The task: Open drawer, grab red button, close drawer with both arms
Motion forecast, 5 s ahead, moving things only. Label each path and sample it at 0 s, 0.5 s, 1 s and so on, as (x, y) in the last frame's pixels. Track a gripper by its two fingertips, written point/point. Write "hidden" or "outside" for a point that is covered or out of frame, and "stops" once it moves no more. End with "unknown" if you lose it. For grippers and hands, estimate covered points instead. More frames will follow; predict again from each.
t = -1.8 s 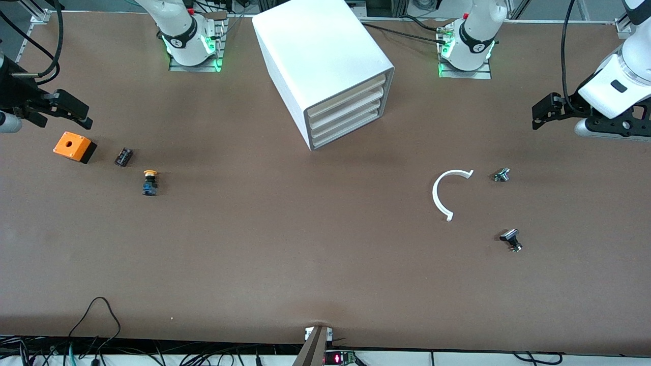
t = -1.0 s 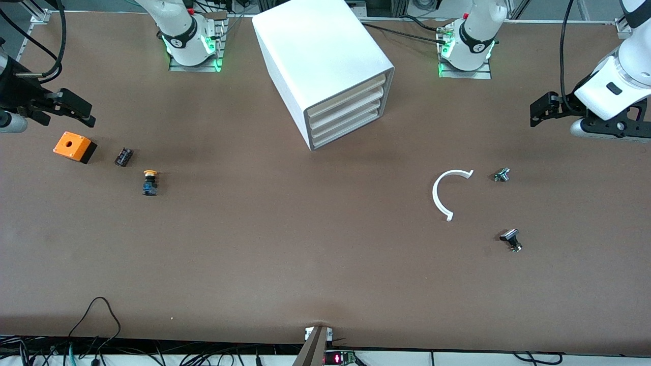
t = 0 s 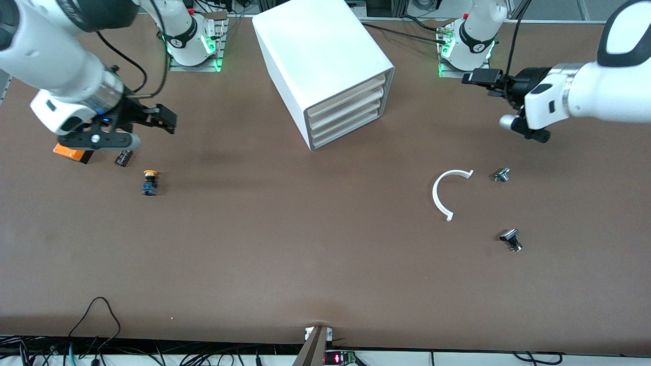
white drawer: (331, 76) (331, 76) (331, 76) (331, 76) (331, 76) (338, 89) (349, 109) (354, 118) stops
red push button: hidden hidden hidden hidden hidden hidden (352, 125) (357, 135) (358, 136) (358, 138) (357, 142)
robot's left gripper: (463, 79)/(487, 91) (419, 99)/(429, 117) (390, 110)/(394, 124) (376, 94)/(377, 108) (363, 94)/(364, 102) (366, 101)/(366, 102) (383, 122)/(383, 123) (396, 132)/(398, 139) (435, 133)/(443, 149) (479, 139)/(501, 153) (529, 151)/(567, 163)
robot's right gripper: (132, 130)/(171, 131) (175, 140)/(209, 144) (214, 138)/(247, 147) (241, 133)/(272, 145) (248, 136)/(279, 148) (255, 137)/(286, 150) (284, 135)/(313, 152) (321, 146)/(346, 165) (342, 133)/(364, 153) (347, 130)/(368, 149) (352, 133)/(365, 145)

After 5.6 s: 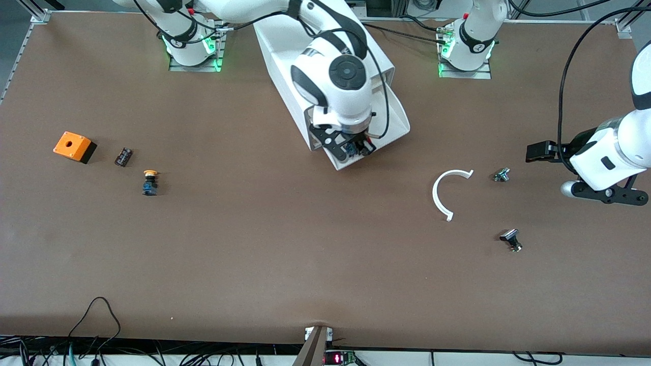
white drawer: (355, 119) (355, 119) (355, 119) (355, 119) (355, 119) (354, 118) (339, 92) (332, 78) stops
red push button: (356, 145) (298, 171) (241, 195) (185, 205) (180, 206) stops
robot's left gripper: (528, 158)/(567, 163) (523, 172)/(561, 173) (474, 183)/(509, 179) (401, 186)/(431, 178) (381, 177)/(406, 168) (364, 165)/(386, 153) (346, 142)/(368, 129) (336, 127)/(359, 114) (337, 127)/(360, 115) (357, 139)/(383, 127) (405, 154)/(439, 148)
robot's right gripper: (351, 143)/(360, 152) (311, 158)/(323, 164) (230, 195)/(244, 195) (181, 210)/(193, 207) (173, 208)/(185, 206) (166, 212)/(185, 207) (143, 217)/(173, 208) (118, 197)/(152, 185) (96, 150)/(136, 144) (57, 107)/(100, 105) (67, 107)/(110, 106)

